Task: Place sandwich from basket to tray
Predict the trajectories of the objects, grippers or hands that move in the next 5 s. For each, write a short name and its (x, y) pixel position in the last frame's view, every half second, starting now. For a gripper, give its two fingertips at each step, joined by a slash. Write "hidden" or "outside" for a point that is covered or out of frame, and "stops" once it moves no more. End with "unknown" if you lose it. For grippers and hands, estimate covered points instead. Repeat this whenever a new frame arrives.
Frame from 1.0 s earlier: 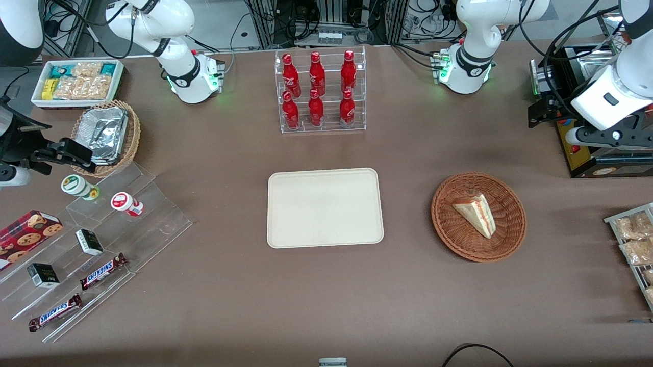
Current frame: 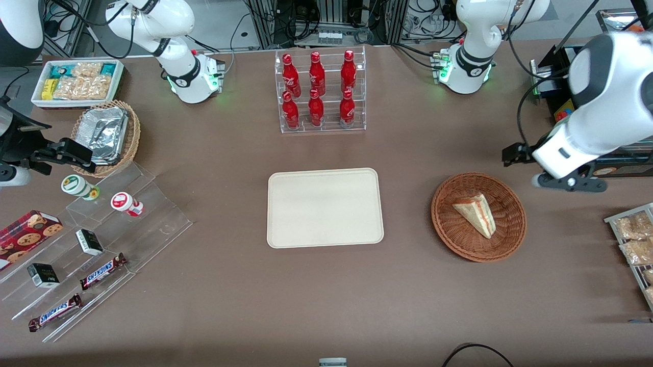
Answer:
triangular sandwich: (475, 214) (475, 214) (475, 214) (475, 214) (475, 214) (475, 214) (475, 214) (476, 214) (469, 214) (438, 209) (391, 206)
gripper: (506, 163)/(543, 167) (490, 179)/(523, 182) (481, 192)/(511, 190) (475, 204)/(499, 190) (474, 207)/(494, 189) (469, 210)/(488, 193) (466, 210)/(484, 194) (470, 207)/(477, 200) (471, 201)/(475, 198) (437, 194)/(441, 192) (385, 187)/(389, 186)

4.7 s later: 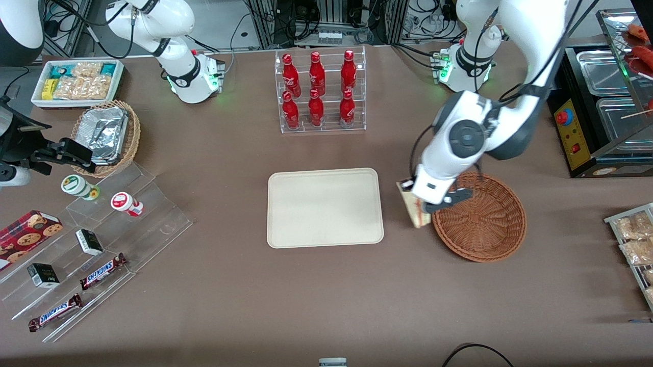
triangular sandwich: (415, 205) (368, 207) (351, 208) (335, 210) stops
gripper: (412, 188)/(416, 187) (364, 189)/(368, 188) (334, 191)/(339, 191) (330, 196)/(334, 195) (329, 196)/(336, 194) (317, 199)/(343, 193) (324, 190)/(354, 183) (365, 193)/(397, 187) (406, 188)/(441, 185) (458, 180)/(495, 181) (525, 143)/(564, 149)

